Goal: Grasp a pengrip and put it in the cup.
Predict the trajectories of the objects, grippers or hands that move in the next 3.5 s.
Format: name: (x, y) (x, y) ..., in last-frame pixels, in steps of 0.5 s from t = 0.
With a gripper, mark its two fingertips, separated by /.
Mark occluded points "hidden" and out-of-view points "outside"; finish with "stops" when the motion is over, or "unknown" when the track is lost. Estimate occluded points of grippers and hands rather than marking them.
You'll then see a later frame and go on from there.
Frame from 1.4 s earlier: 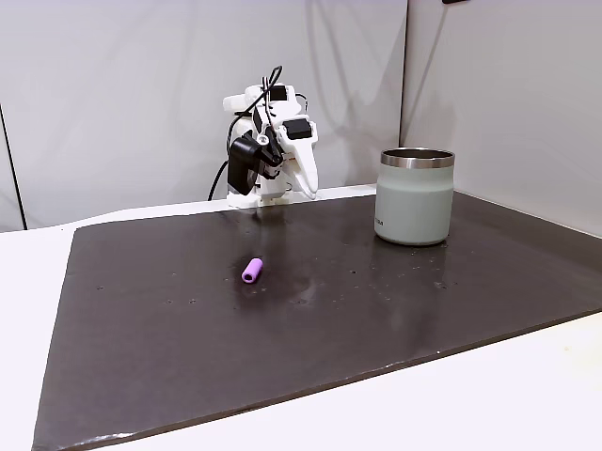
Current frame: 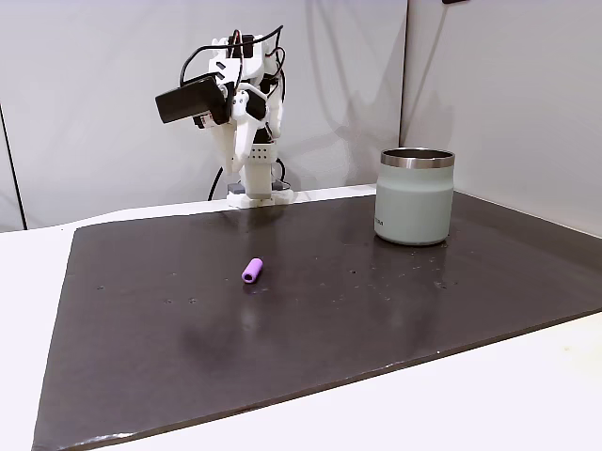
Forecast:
purple pen grip: (252, 271) (252, 271) (252, 271) (252, 271) (253, 257) (254, 244) (303, 164) (366, 112)
white robot gripper: (229, 175)/(236, 171) (209, 207)/(216, 205) (217, 228)/(266, 225) (233, 263)/(291, 264) (240, 254)/(280, 255) (247, 244)/(270, 246) (297, 165)/(314, 167) (358, 112)/(375, 114)

